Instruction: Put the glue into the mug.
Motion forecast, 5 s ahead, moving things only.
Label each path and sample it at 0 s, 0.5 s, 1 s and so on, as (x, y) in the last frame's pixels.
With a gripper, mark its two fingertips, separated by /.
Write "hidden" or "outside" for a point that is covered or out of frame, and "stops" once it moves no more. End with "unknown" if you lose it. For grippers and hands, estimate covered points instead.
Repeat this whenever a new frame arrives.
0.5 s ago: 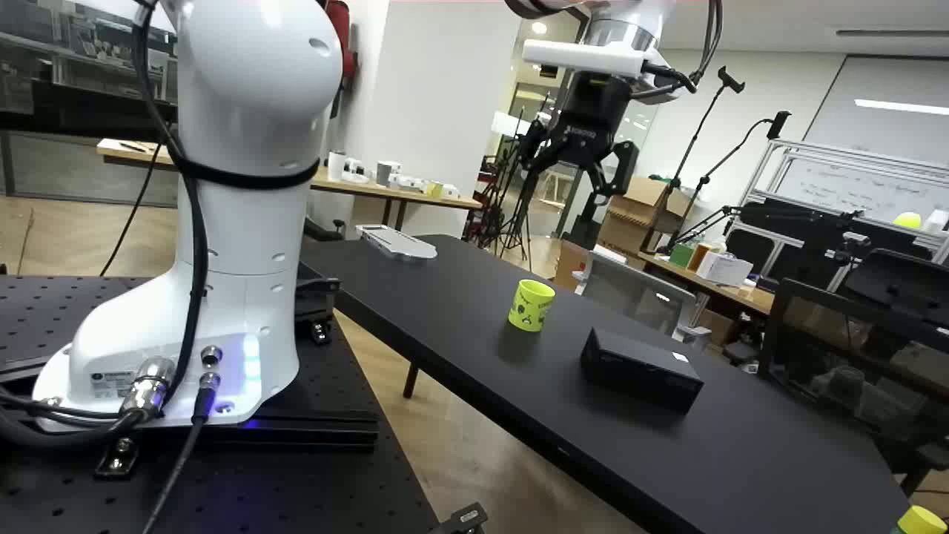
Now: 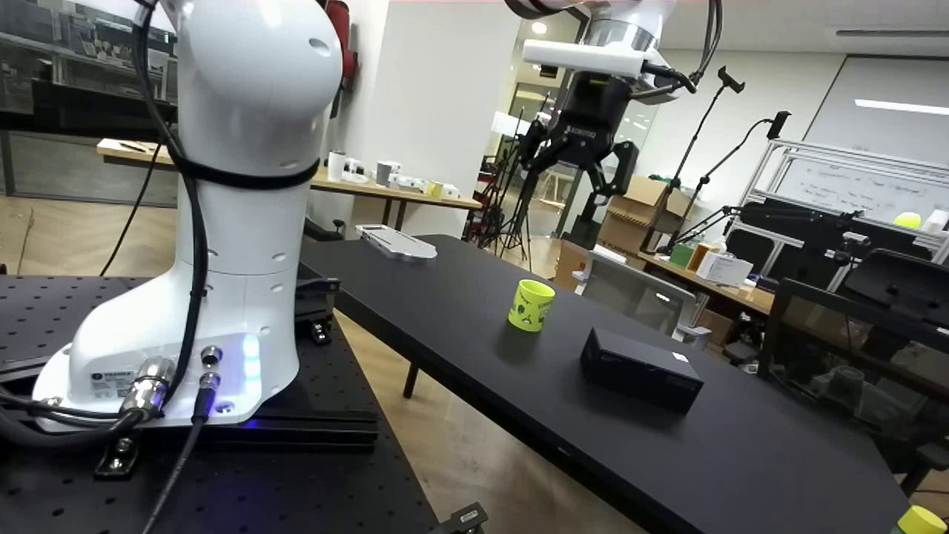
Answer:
green and yellow glue stick: (916, 527) (916, 527) (916, 527) (916, 527) (916, 527) (916, 527) (916, 527) (912, 527) (892, 490) (855, 362) (705, 282)
gripper: (585, 221)/(530, 201) (627, 225)/(574, 207) (759, 275)/(701, 254) (929, 352)/(852, 323) outside outside outside/(932, 474) outside/(912, 522) (918, 511)/(902, 493) (882, 346)/(865, 335) (719, 273)/(706, 266)

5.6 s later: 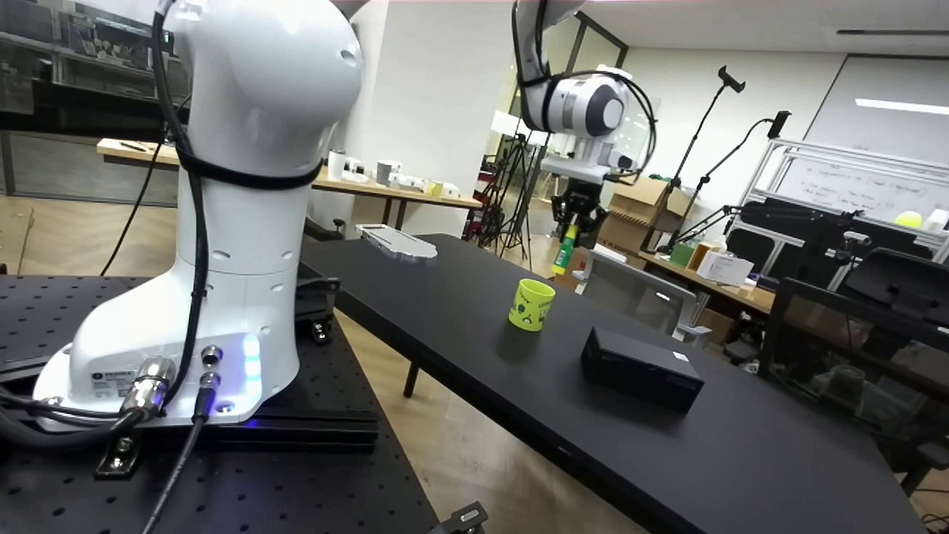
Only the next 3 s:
green and yellow glue stick: (565, 249) (483, 232) (478, 221) (483, 225) (503, 247) (522, 268) (534, 280)
gripper: (576, 246)/(564, 242) (491, 226)/(479, 224) (488, 217)/(476, 215) (494, 221)/(482, 219) (546, 238)/(534, 236) (555, 255)/(543, 253) (549, 270)/(530, 264)

